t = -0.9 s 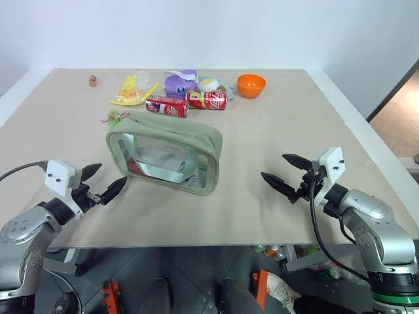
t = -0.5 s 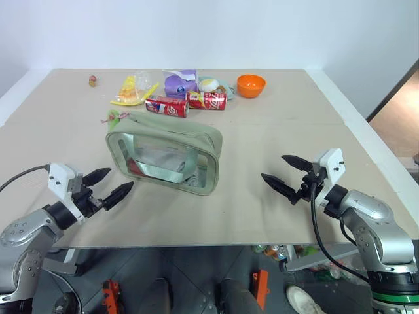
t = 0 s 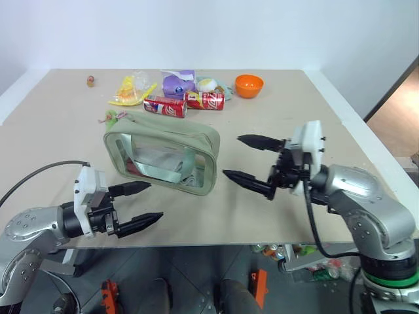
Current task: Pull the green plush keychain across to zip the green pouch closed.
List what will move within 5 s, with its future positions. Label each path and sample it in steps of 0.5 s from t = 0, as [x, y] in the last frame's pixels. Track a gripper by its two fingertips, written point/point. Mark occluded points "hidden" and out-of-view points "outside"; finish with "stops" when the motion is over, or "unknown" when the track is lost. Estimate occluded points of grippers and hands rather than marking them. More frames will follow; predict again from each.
green pouch with clear window: [164, 152] [160, 152] [175, 154] [190, 155] [202, 156] [201, 156] [202, 156] [203, 156] [206, 156] stops
green plush keychain: [113, 120] [109, 120] [119, 127] [130, 135] [139, 142] [140, 141] [141, 141] [143, 141] [158, 100] [195, 125] [197, 131]
left gripper: [151, 184]/[164, 213] [164, 181]/[174, 211] [160, 173]/[172, 202] [156, 166]/[170, 193] [144, 154]/[162, 178] [113, 137]/[135, 150] [123, 137]/[140, 146] [139, 136]/[144, 141] [152, 92]/[154, 96] [189, 113]/[192, 119] [171, 130]/[180, 144]
right gripper: [237, 138]/[222, 171] [210, 145]/[195, 168] [226, 147]/[214, 164] [241, 150]/[234, 161] [253, 152]/[249, 159] [252, 151]/[248, 156] [253, 150]/[249, 156] [254, 151]/[250, 156] stops

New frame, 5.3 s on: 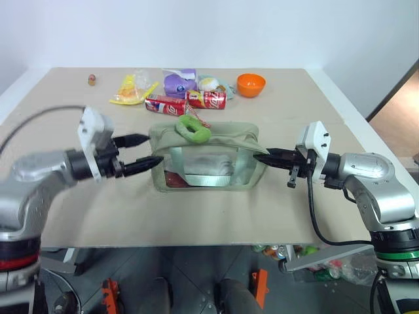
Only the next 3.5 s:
green pouch with clear window: [207, 156] [207, 156] [210, 155] [214, 155] [218, 155] [221, 152] [217, 151] [215, 150]
green plush keychain: [193, 129] [194, 127] [197, 126] [201, 125] [219, 116] [260, 103] hidden hidden
left gripper: [151, 137]/[164, 158] [157, 146]/[167, 154] [166, 148]/[170, 150] [169, 148]/[173, 150] [173, 146]/[176, 148] [175, 142]/[179, 144] [172, 140]/[175, 142] [170, 139]/[174, 141]
right gripper: [257, 150]/[253, 156] [258, 148]/[252, 156] [230, 127]/[221, 151] [203, 114]/[196, 140] [222, 117]/[219, 123] [262, 109]/[259, 113] [259, 140]/[257, 144] [258, 159]/[255, 163]

